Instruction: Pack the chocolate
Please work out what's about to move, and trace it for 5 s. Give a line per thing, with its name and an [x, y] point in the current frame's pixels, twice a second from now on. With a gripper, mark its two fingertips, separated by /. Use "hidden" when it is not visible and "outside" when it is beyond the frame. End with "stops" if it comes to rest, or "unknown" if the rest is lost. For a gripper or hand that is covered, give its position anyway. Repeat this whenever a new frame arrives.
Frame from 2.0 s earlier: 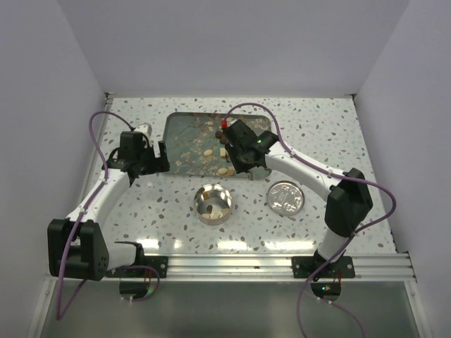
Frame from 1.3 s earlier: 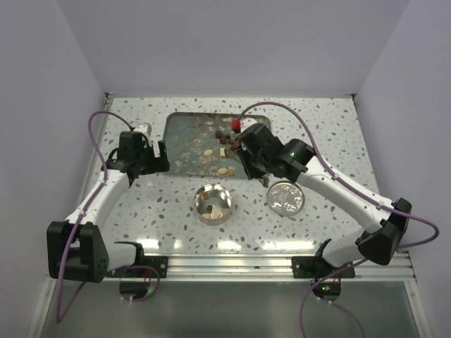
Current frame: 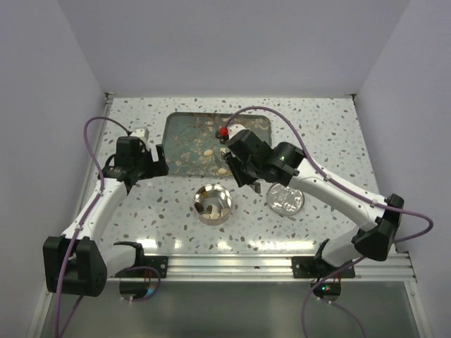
metal tongs: [240, 173] [235, 165] [233, 166] [233, 160] [233, 160] [235, 169] [238, 187] [239, 197] [239, 198] [242, 189] [254, 161]
white rectangular chocolate: [223, 152] hidden hidden hidden hidden hidden [216, 171] [215, 180] [206, 200] stops
robot's left gripper: [144, 171]/[167, 168] [142, 168]/[166, 165] [142, 169]/[166, 166] [142, 170]/[165, 168] [140, 170]/[164, 167] [141, 170]/[165, 167] [140, 171]/[164, 168] [139, 171]/[163, 167] [139, 170]/[163, 166] [137, 162]/[162, 159] [136, 154]/[161, 153]
robot's right gripper: [236, 177]/[244, 173] [234, 172]/[241, 167] [232, 172]/[239, 167] [231, 167]/[239, 163] [233, 165]/[238, 162] [234, 160]/[240, 157] [239, 184]/[244, 181] [240, 200]/[245, 196] [237, 204]/[244, 198] [236, 200]/[242, 195] [250, 161]/[257, 157]

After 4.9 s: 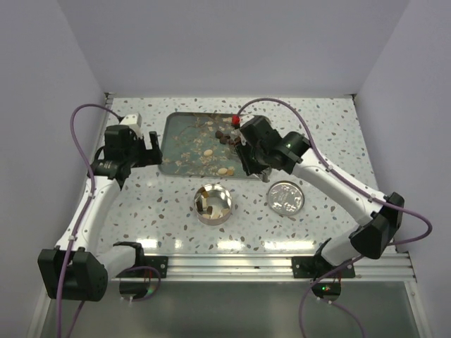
metal tongs: [251, 161] [264, 160] [272, 160] [271, 161] [271, 161] [271, 153] [249, 179] [240, 196] [241, 189] [248, 164] [252, 148]
dark round chocolate: hidden hidden [259, 154] [259, 154] [259, 154] [256, 145] [228, 170] [217, 188] [217, 199] stops
robot's right gripper: [245, 169]/[252, 165] [271, 155]/[279, 152] [269, 160]/[278, 157] [269, 164]/[278, 160] [270, 163]/[276, 160] [271, 155]/[277, 153] [243, 183]/[249, 179] [237, 203]/[244, 197] [234, 198]/[241, 192] [249, 158]/[257, 154] [250, 153]/[258, 149]

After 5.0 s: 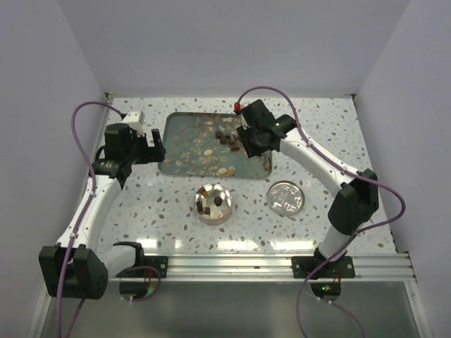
metal tongs: [252, 148] [250, 149] [248, 150] [247, 150] [239, 172] [236, 195] [237, 200] [245, 173] [246, 159] stops
brown oval chocolate: [236, 144] [236, 144] hidden [232, 142] [220, 162] [212, 183] [211, 202] [211, 207] stops
robot's left gripper: [140, 151]/[165, 150] [140, 155]/[165, 154] [140, 156]/[165, 155] [140, 157]/[165, 156] [141, 157]/[165, 155] [141, 159]/[165, 157] [140, 162]/[164, 161] stops
robot's right gripper: [250, 153]/[257, 149] [248, 155]/[256, 151] [246, 156]/[254, 152] [247, 152]/[252, 149] [243, 162]/[248, 159] [234, 199]/[239, 195] [233, 209]/[240, 202] [242, 175]/[250, 170] [244, 166]/[253, 161] stops

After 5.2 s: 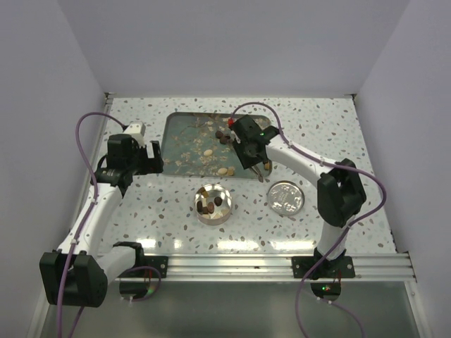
metal tongs: [247, 160] [247, 152] [250, 160] [243, 190] [239, 207] [237, 206] [235, 204] [237, 178] [242, 146] stops
brown rectangular chocolate: hidden [233, 137] [234, 139] [221, 173] [214, 194] [214, 200] [215, 205] [216, 210] stops
robot's right gripper: [246, 166]/[253, 162] [245, 157]/[252, 154] [248, 164]/[255, 160] [243, 199]/[249, 195] [239, 214]/[245, 208] [236, 212]/[243, 205] [233, 210]/[241, 203] [230, 196]/[238, 190] [242, 147]/[250, 143] [243, 152]/[251, 148] [242, 156]/[249, 152]

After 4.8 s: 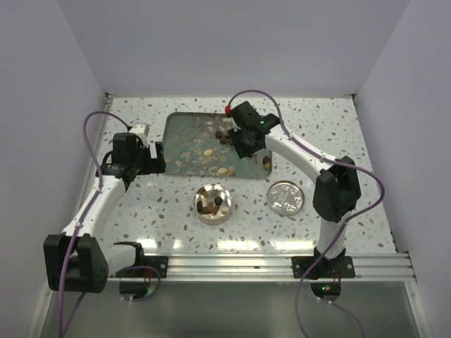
metal tongs: [242, 148] [242, 150] [249, 144] [241, 183] [238, 195] [240, 193] [251, 158] [253, 147] [252, 144] [250, 143] [249, 139]
small dark chocolate: [231, 142] [231, 142] [233, 132] [222, 171] [214, 182] [214, 194] stops
robot's right gripper: [242, 155]/[249, 151] [242, 155]/[247, 152] [245, 150]/[250, 147] [239, 183]/[244, 179] [238, 199]/[243, 194] [236, 201]/[243, 195] [243, 169]/[251, 164] [251, 152]/[258, 148] [250, 150]/[258, 146] [249, 149]/[256, 145] [248, 142]/[253, 139]

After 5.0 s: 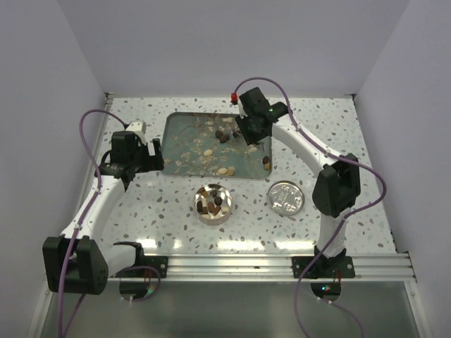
metal tongs: [249, 139] [251, 156] [237, 189] [234, 200] [235, 198] [252, 164] [287, 138] [294, 150] [292, 153] [291, 142] [290, 145]
dark square chocolate: [235, 134] [235, 149] [213, 180] [212, 195] [211, 204] stops
robot's right gripper: [248, 142]/[254, 139] [249, 160]/[254, 157] [236, 190]/[241, 186] [233, 204]/[240, 198] [234, 203]/[240, 196] [245, 157]/[252, 153] [284, 139]/[292, 138] [292, 155]/[299, 154] [288, 157]/[295, 155] [289, 146]/[297, 145] [284, 149]/[301, 146]

